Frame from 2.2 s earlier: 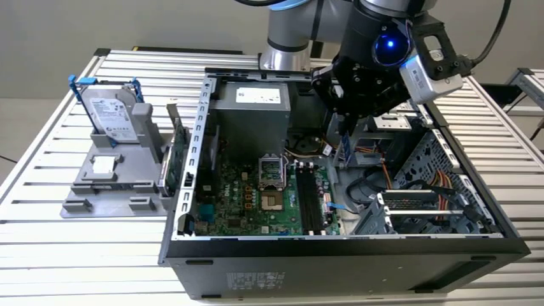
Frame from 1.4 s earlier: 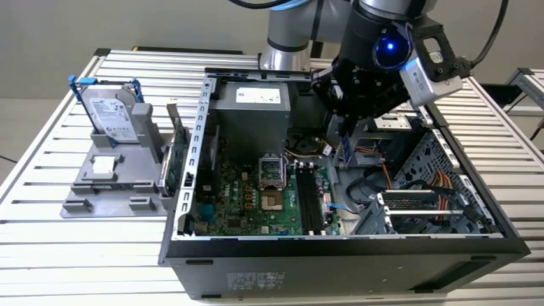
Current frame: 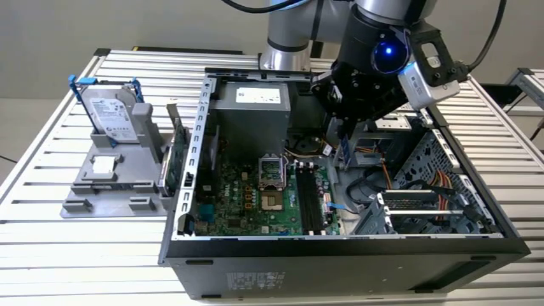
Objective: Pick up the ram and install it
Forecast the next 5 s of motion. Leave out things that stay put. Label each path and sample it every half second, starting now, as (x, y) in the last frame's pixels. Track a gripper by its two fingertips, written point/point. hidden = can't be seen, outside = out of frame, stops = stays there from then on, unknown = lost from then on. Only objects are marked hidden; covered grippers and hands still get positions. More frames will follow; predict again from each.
blue RAM stick: (343, 139) (343, 142) (342, 145) (341, 148) (341, 151) (340, 152) (340, 154) (339, 156) (339, 157) stops
gripper: (343, 134)/(343, 134) (342, 138)/(342, 138) (341, 140)/(341, 140) (340, 143)/(340, 143) (340, 146)/(340, 146) (339, 148)/(339, 148) (338, 150)/(338, 150) (338, 152)/(338, 152) stops

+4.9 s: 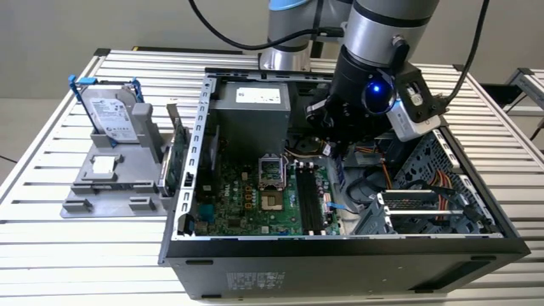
blue RAM stick: (338, 160) (338, 162) (337, 164) (336, 166) (335, 168) (335, 170) (334, 171) (334, 173) (333, 175) stops
gripper: (337, 155)/(337, 155) (336, 156)/(336, 156) (335, 158)/(335, 158) (335, 161)/(335, 161) (334, 163)/(334, 163) (334, 166)/(334, 166) (334, 168)/(334, 168) (333, 170)/(333, 170) (333, 172)/(333, 172) stops

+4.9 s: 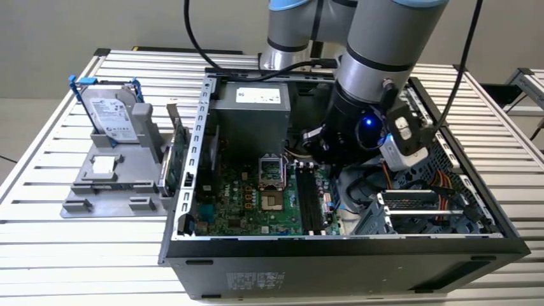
blue RAM stick: (332, 178) (331, 180) (330, 182) (329, 184) (328, 185) (327, 187) (326, 189) (326, 191) (324, 193) stops
gripper: (332, 175)/(332, 175) (331, 177)/(331, 177) (330, 179)/(330, 179) (329, 181)/(329, 181) (329, 182)/(329, 182) (328, 184)/(328, 184) (327, 186)/(327, 186) (326, 187)/(326, 187) (325, 189)/(325, 189) stops

